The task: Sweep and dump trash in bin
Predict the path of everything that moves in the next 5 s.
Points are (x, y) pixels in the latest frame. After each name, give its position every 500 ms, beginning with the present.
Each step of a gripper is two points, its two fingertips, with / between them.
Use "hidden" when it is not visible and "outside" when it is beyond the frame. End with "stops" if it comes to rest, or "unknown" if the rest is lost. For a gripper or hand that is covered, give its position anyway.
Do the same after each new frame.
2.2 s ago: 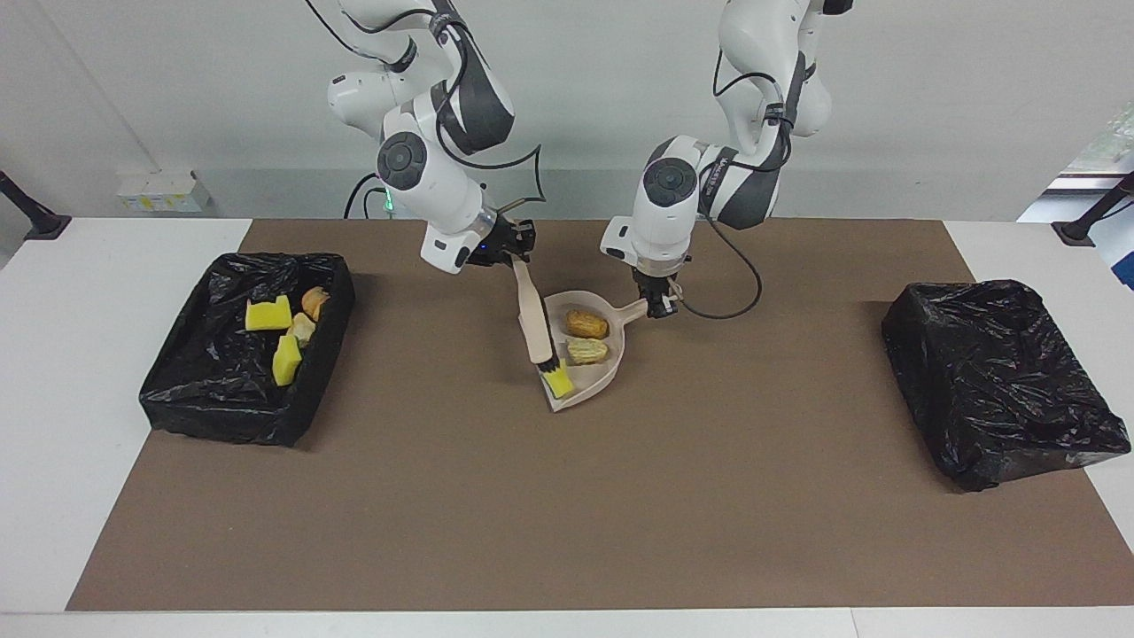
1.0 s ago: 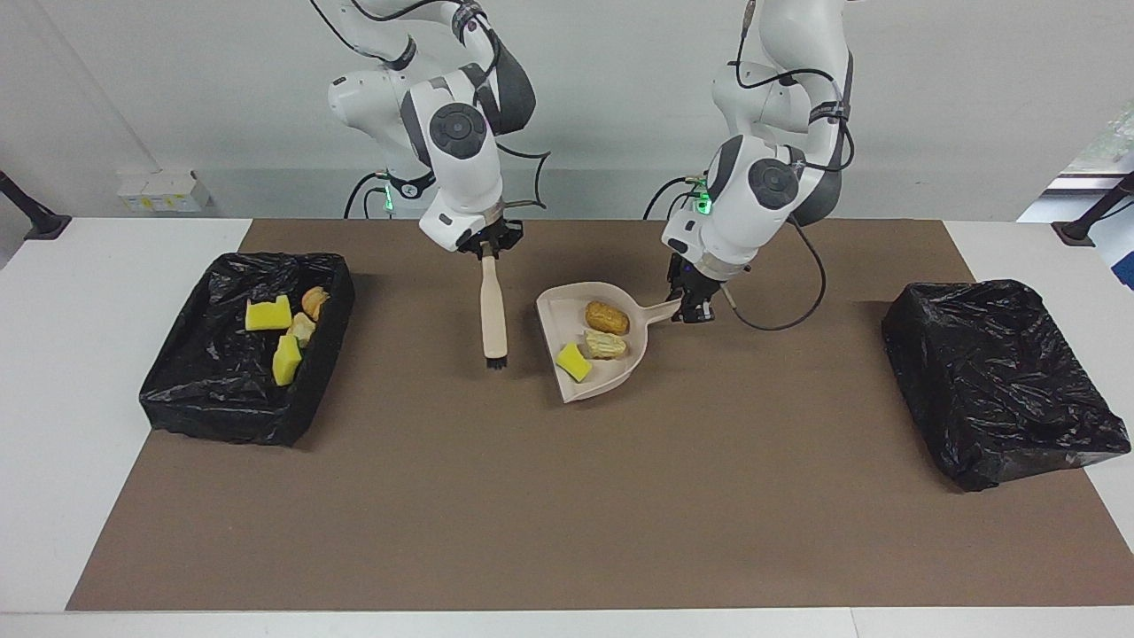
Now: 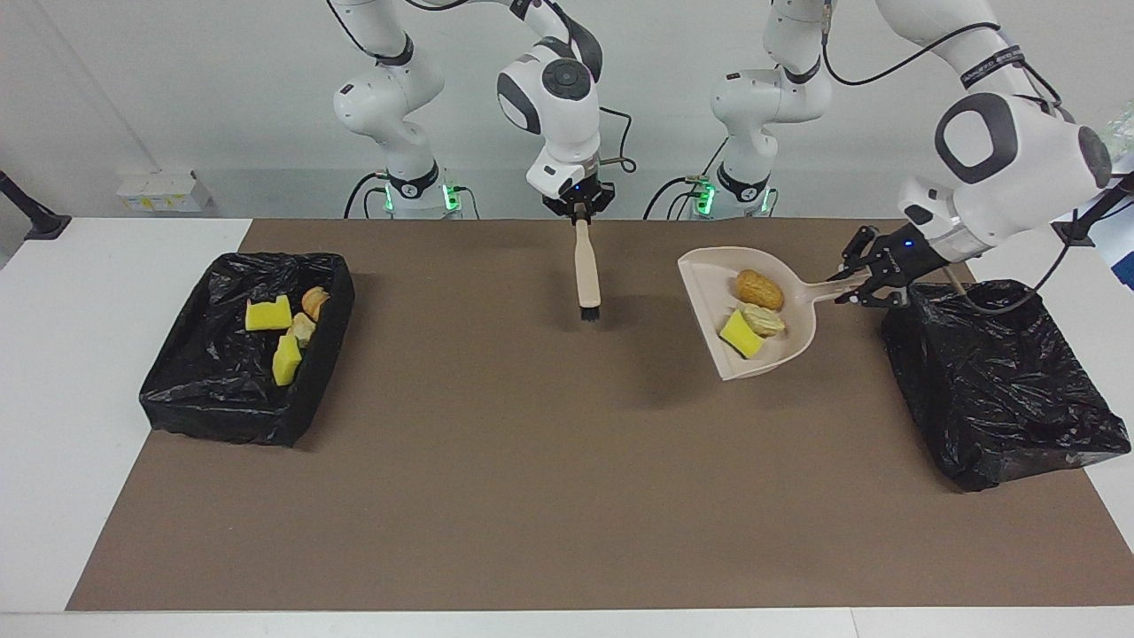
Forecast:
beige hand brush: (587, 264) (599, 266) (611, 268) stops
beige dustpan: (753, 310) (847, 312) (937, 314) (988, 311) (1031, 317) (1063, 333) (1086, 340) (1098, 327) (1104, 310) (1084, 302) (1025, 312)
brown bread roll: (758, 289) (848, 289) (935, 289) (987, 286) (1008, 296) (993, 319) (969, 332) (952, 330) (952, 330) (952, 330) hidden
small pale croissant: (762, 319) (857, 319) (949, 319) (1003, 315) (1028, 324) (1022, 345) (1000, 361) (978, 365) (978, 365) (978, 365) hidden
yellow and green sponge: (741, 335) (842, 338) (938, 340) (992, 335) (1019, 346) (1017, 372) (999, 390) (980, 392) stops
robot's left gripper: (831, 285)/(838, 302) (932, 280)/(942, 296) (1012, 270)/(1024, 286) (1071, 266)/(1084, 282) (1128, 262)/outside outside outside outside outside outside outside
robot's right gripper: (574, 223)/(586, 222) (606, 234)/(617, 233) (592, 227)/(631, 224) (560, 235)/(608, 229) (485, 278)/(538, 268) (358, 310)/(417, 298) (268, 309)/(326, 304) (272, 262)/(333, 261) (249, 249)/(312, 249) (249, 251)/(311, 251) (252, 259)/(315, 259)

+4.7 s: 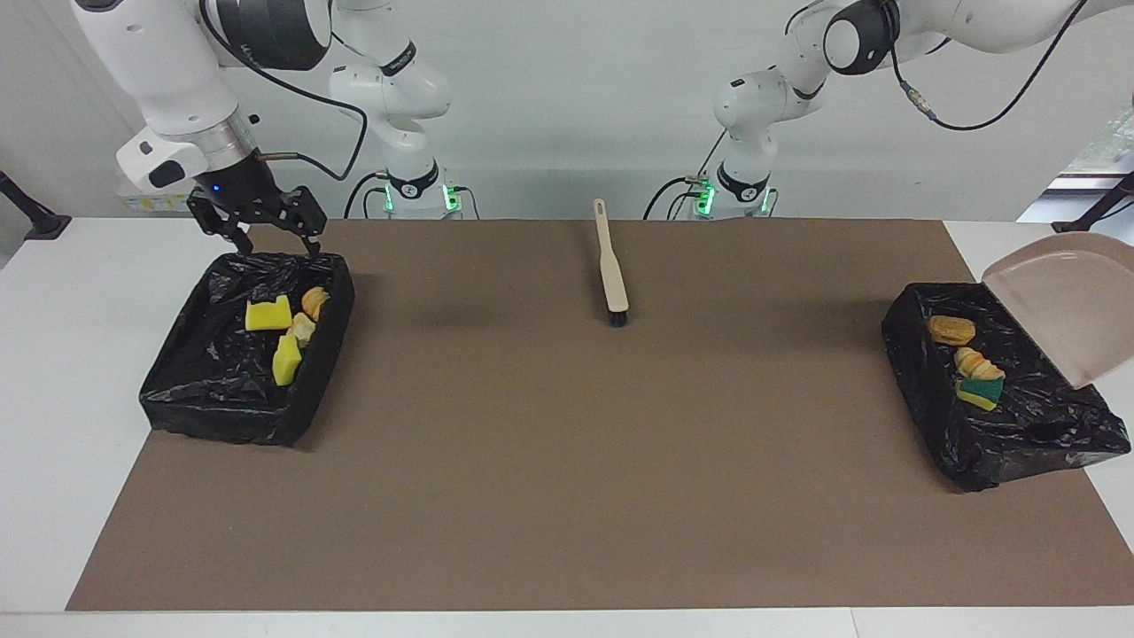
beige dustpan: (1068, 303) (994, 319) (845, 337) (771, 361) (739, 378) (675, 400) (632, 417) stops
robot's left gripper: outside (1093, 254)/(1109, 271) (930, 282)/(941, 299) (827, 276)/(843, 288) (760, 288)/(778, 294) (678, 314)/(695, 318) (633, 338)/(650, 341) (630, 343)/(647, 346) (618, 336)/(664, 344) (674, 314)/(727, 321) (799, 273)/(855, 278)

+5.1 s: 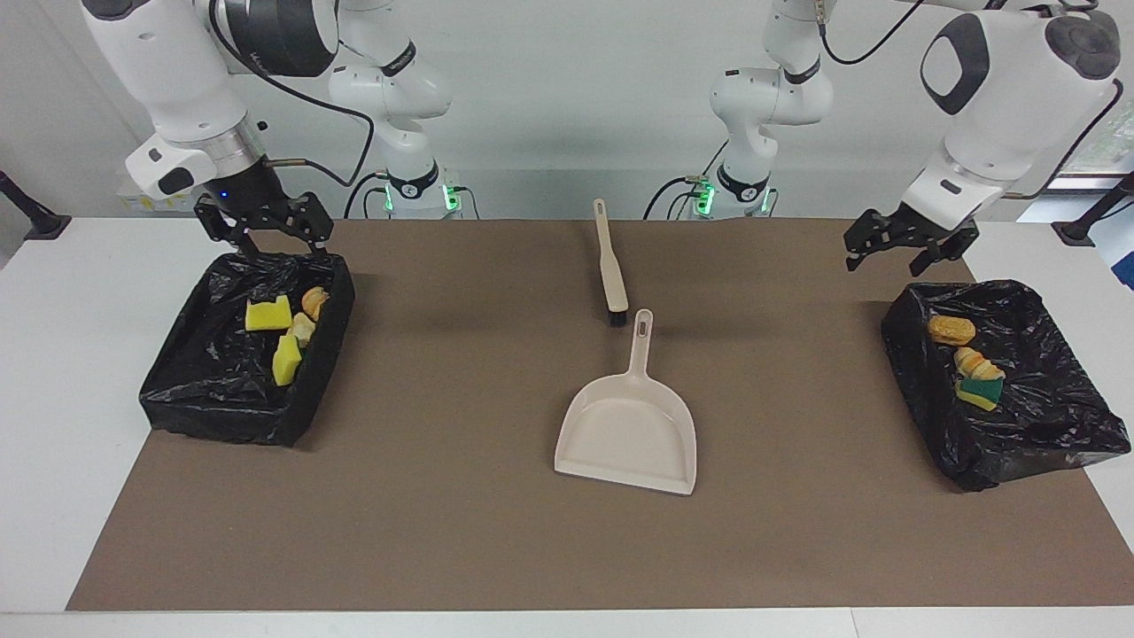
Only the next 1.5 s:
robot's left gripper: (849, 267)/(908, 272) (896, 236)/(959, 238) (879, 240)/(942, 245) unknown

